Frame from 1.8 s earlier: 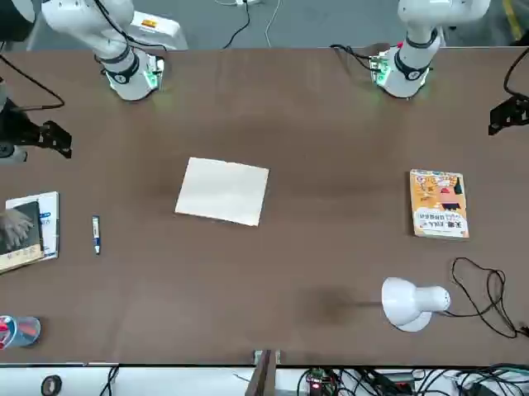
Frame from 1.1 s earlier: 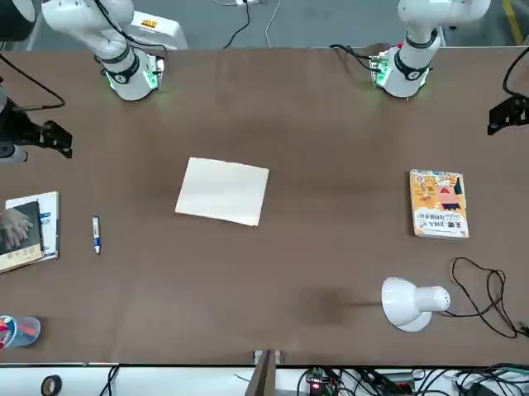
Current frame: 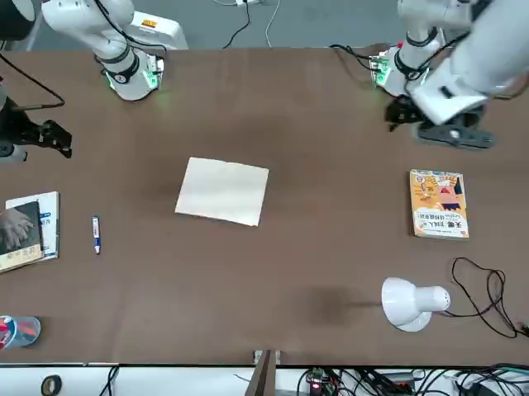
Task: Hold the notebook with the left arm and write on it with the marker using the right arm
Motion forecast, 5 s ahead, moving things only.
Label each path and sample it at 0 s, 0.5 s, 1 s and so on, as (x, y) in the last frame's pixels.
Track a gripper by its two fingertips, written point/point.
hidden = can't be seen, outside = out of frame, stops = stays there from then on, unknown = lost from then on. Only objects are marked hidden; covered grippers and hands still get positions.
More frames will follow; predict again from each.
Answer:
right gripper: (390, 131)/(388, 125) (328, 136)/(326, 130) (296, 144)/(295, 139) (264, 153)/(263, 147) (251, 165)/(251, 159) (243, 178)/(244, 173) (241, 185)/(242, 180) (239, 187)/(240, 182) (239, 189)/(240, 184) (242, 194)/(243, 189) (244, 198)/(245, 193)

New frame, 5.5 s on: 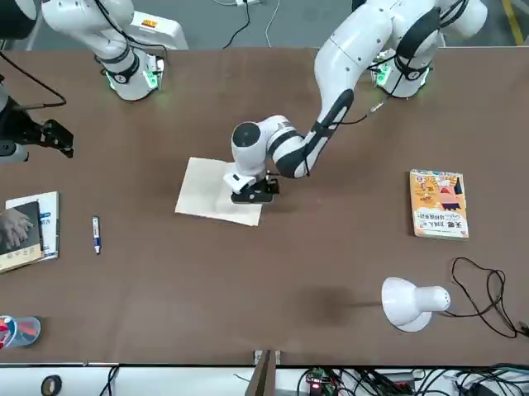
left gripper: (71, 158)/(73, 152) (71, 158)/(73, 152) (71, 158)/(73, 152) (71, 158)/(73, 152) (71, 158)/(74, 152) (72, 158)/(74, 152) (70, 164)/(71, 158) (65, 180)/(67, 175) (63, 202)/(65, 197) (70, 221)/(71, 216) (84, 233)/(86, 228)

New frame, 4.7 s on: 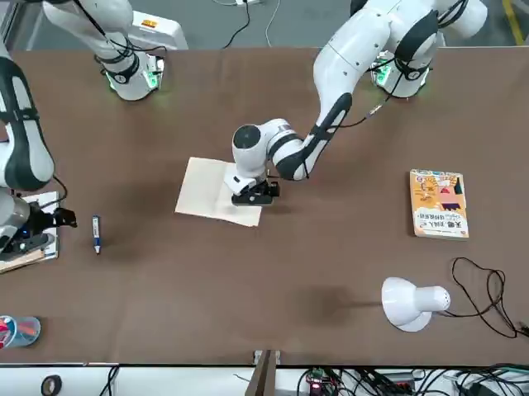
blue and white marker: (97, 235) (97, 235) (97, 235) (97, 235) (97, 235) (97, 235) (97, 235) (94, 236) (95, 236) (98, 234) (128, 216)
left gripper: (74, 228)/(76, 223) (91, 236)/(93, 231) (100, 235)/(102, 230) (103, 235)/(104, 230) (105, 236)/(107, 230) (107, 234)/(111, 230) (102, 237)/(107, 233) (94, 238)/(99, 235) (93, 238)/(98, 236) (97, 238)/(101, 235) (130, 221)/(133, 217)

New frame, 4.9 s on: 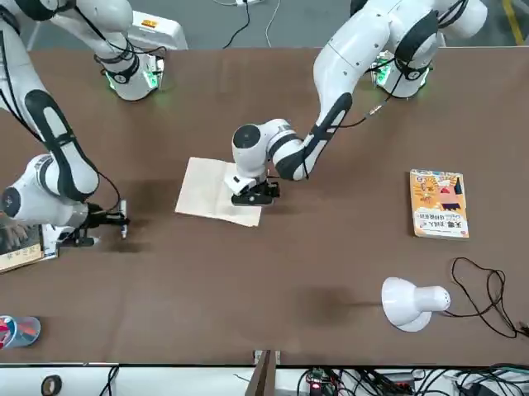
blue and white marker: (124, 219) (144, 203) (163, 188) (182, 173) (193, 160) (194, 154) (194, 151) (193, 150) (191, 153) stops
left gripper: (126, 224)/(129, 220) (147, 210)/(148, 206) (166, 195)/(166, 191) (185, 180)/(185, 176) (196, 167)/(196, 164) (197, 162)/(197, 158) stops

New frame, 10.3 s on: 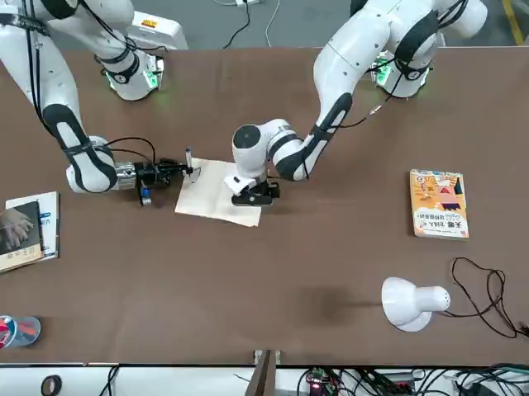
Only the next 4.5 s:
blue and white marker: (189, 165) (189, 165) (189, 165) (191, 164) (195, 163) (199, 163) (201, 162) (198, 163) (173, 160) (139, 168)
left gripper: (193, 172)/(193, 168) (193, 172)/(193, 168) (193, 172)/(193, 168) (195, 171)/(194, 168) (199, 170)/(198, 167) (203, 169)/(203, 166) (204, 168)/(204, 165) (202, 170)/(201, 166) (178, 167)/(177, 163) (143, 174)/(143, 170)

